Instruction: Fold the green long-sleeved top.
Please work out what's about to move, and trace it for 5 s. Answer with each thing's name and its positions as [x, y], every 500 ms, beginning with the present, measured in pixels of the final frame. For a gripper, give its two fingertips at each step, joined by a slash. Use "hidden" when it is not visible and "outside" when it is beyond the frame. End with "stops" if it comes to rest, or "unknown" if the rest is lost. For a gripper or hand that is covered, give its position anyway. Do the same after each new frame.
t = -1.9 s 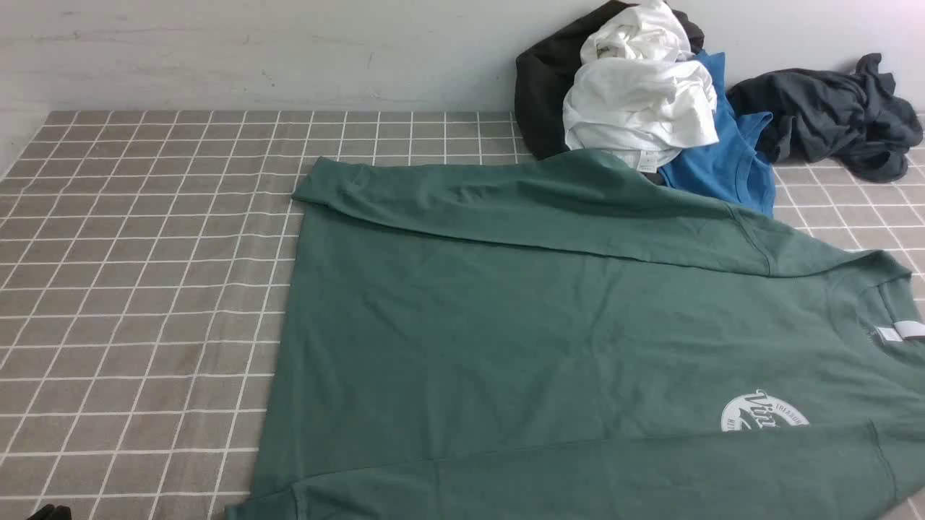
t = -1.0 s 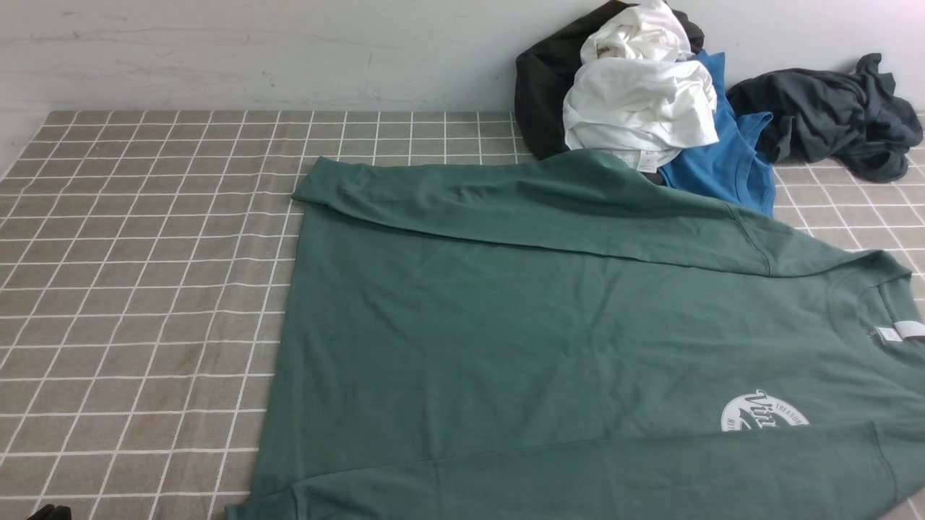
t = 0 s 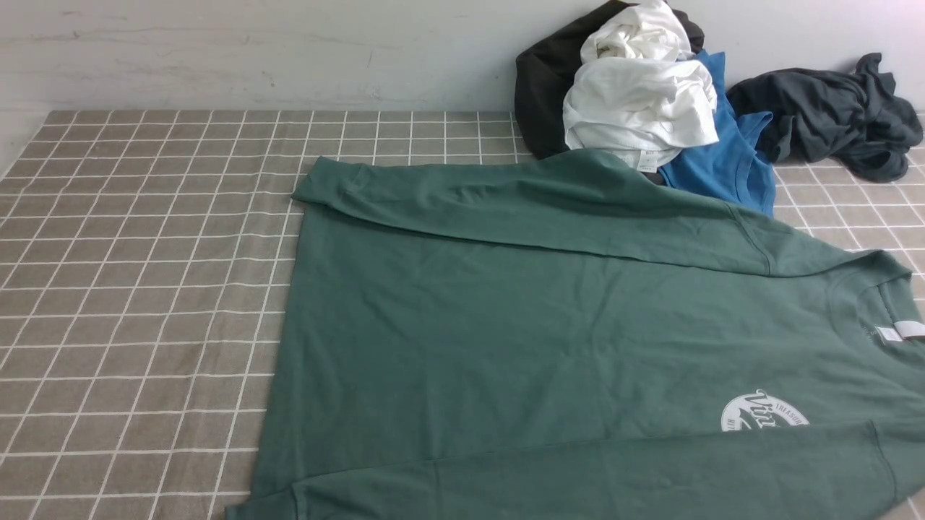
robot's left gripper: outside outside [174, 414]/[174, 414] [210, 518]/outside [247, 486]/[248, 486] [270, 234]/[270, 234] [267, 265]/[282, 269] [276, 181]/[319, 178] [326, 188]/[329, 187] [293, 197]/[294, 197] [280, 267]/[282, 268]
robot's right gripper: outside outside outside [782, 376]/[783, 376] [779, 376]/[780, 376] [783, 373]/[784, 373] [784, 369]/[785, 369] [766, 362]/[767, 361] [761, 353]/[762, 353] [761, 354]/[762, 354] [773, 376]/[773, 375]

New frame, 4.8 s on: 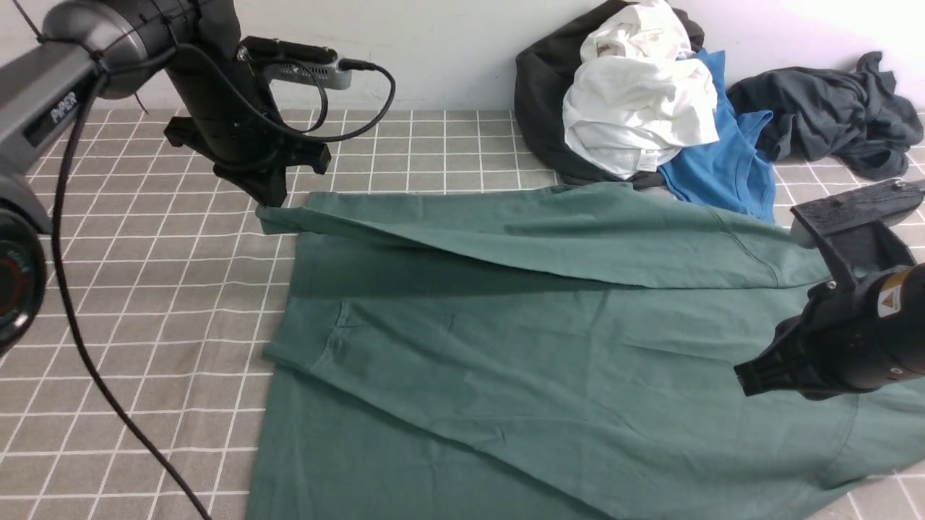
green long-sleeved top: [567, 363] [566, 364] [565, 365] [565, 365] [559, 371] [547, 380] [543, 383] [538, 387] [527, 358] [517, 328] [517, 307]
robot's left gripper: [278, 200]/[279, 200] [252, 339]/[263, 344] [253, 469]/[284, 514] outside outside [148, 488]/[150, 491] [146, 496]/[148, 498] outside outside [147, 323]/[150, 324] [248, 193]/[250, 194]
robot's right gripper: [770, 369]/[771, 369] [772, 376]/[773, 376] [756, 398]/[757, 398] [703, 397]/[703, 396] [712, 397]/[713, 396] [824, 497]/[829, 478] [852, 516]/[862, 474] outside/[820, 490] [827, 479]/[828, 478] [789, 323]/[790, 322] [721, 222]/[722, 222]

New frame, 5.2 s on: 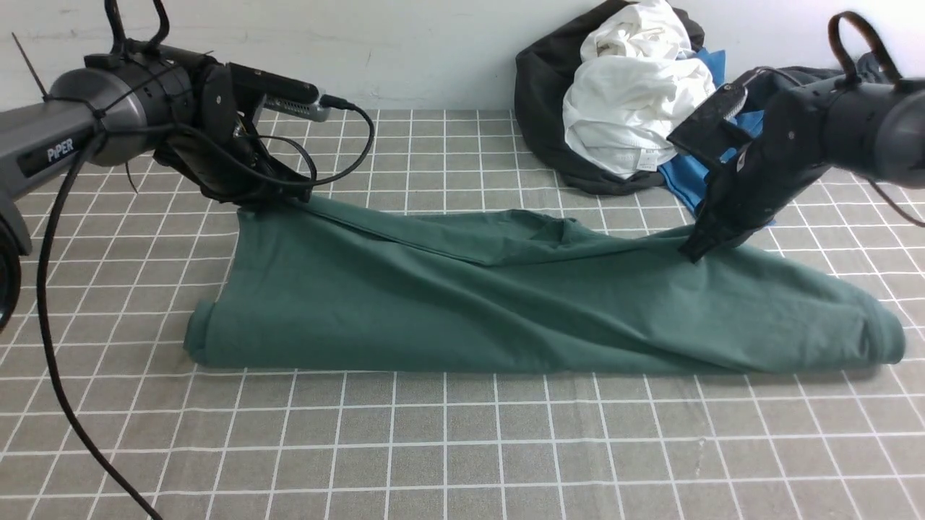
green long-sleeved top: [520, 299] [520, 300] [520, 300] [520, 299] [517, 299] [515, 299] [638, 285] [557, 287] [527, 295] stops
robot's left gripper: [256, 198]/[262, 199] [189, 157]/[225, 163] [220, 113]/[220, 113] [130, 458]/[130, 458] [188, 480]/[188, 480] [206, 483]/[206, 483] [214, 493]/[214, 493] [235, 491]/[235, 491] [235, 492]/[235, 492] [173, 371]/[173, 371] [131, 384]/[131, 384]
robot's right gripper: [707, 237]/[713, 232] [635, 225]/[647, 221] [587, 156]/[588, 156] [691, 184]/[693, 184] [857, 278]/[912, 274] [823, 319]/[841, 321] outside [536, 169]/[542, 170] [402, 209]/[419, 213] [470, 195]/[489, 196] [396, 285]/[396, 285]

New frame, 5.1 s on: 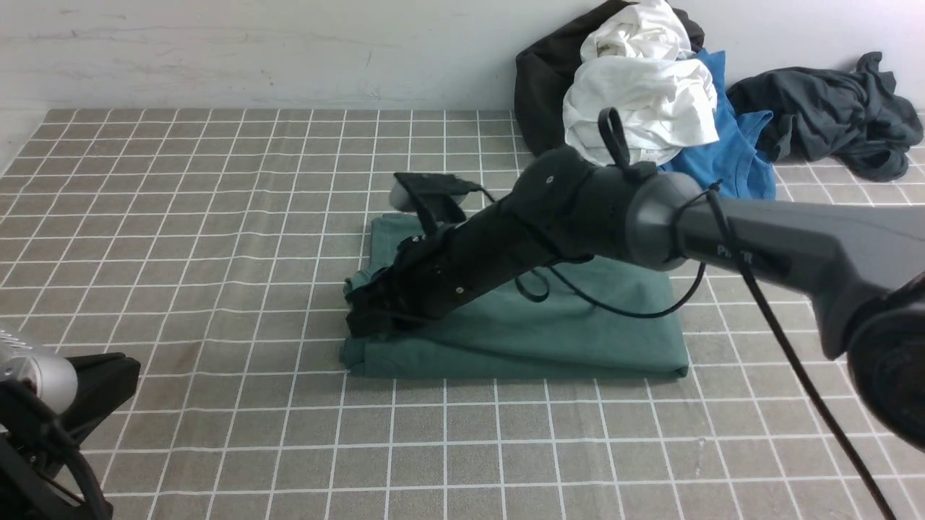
robot's right gripper: [354, 321]/[354, 320] [410, 225]/[410, 225] [362, 322]/[362, 311] [375, 333]/[373, 309] [362, 273]/[362, 273] [373, 348]/[387, 316] [388, 317]/[389, 316] [363, 294]/[368, 291] [355, 212]/[375, 196] [397, 298]/[397, 298] [349, 285]/[349, 285]

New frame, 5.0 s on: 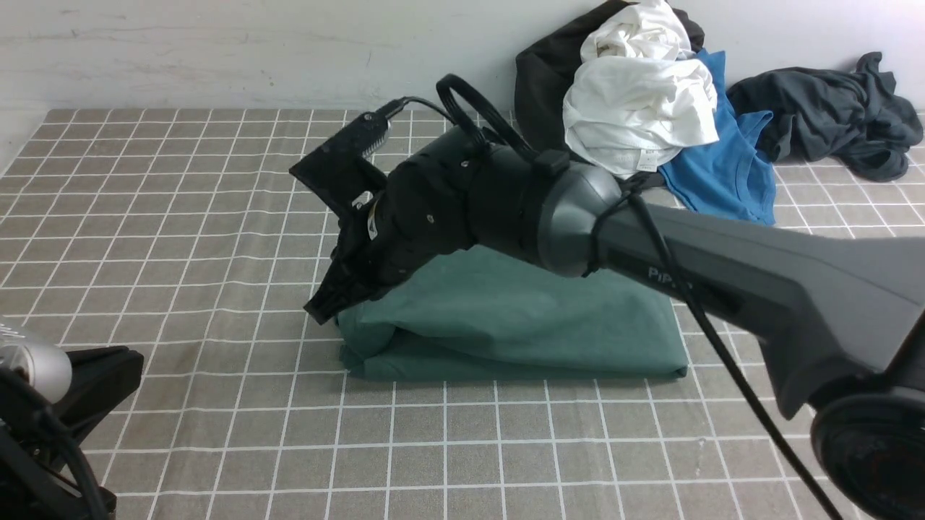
robot's left gripper: [132, 369]/[132, 369] [93, 364]/[93, 364] outside [30, 416]/[30, 416] outside outside stops
robot's right gripper: [350, 280]/[350, 280] [366, 295]/[366, 295] outside outside [916, 327]/[916, 327] [918, 332]/[918, 332] outside outside outside stops

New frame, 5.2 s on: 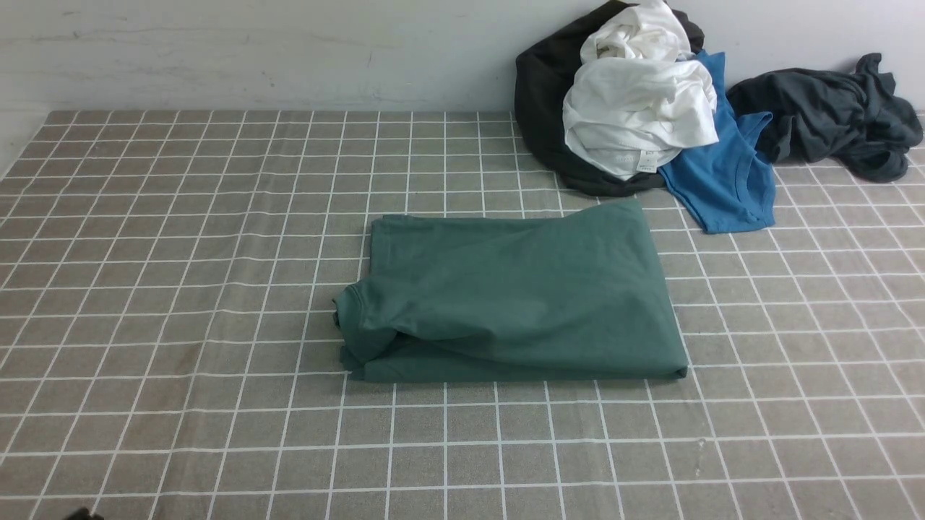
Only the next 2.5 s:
robot's left gripper: outside [27, 512]/[27, 512] outside stops

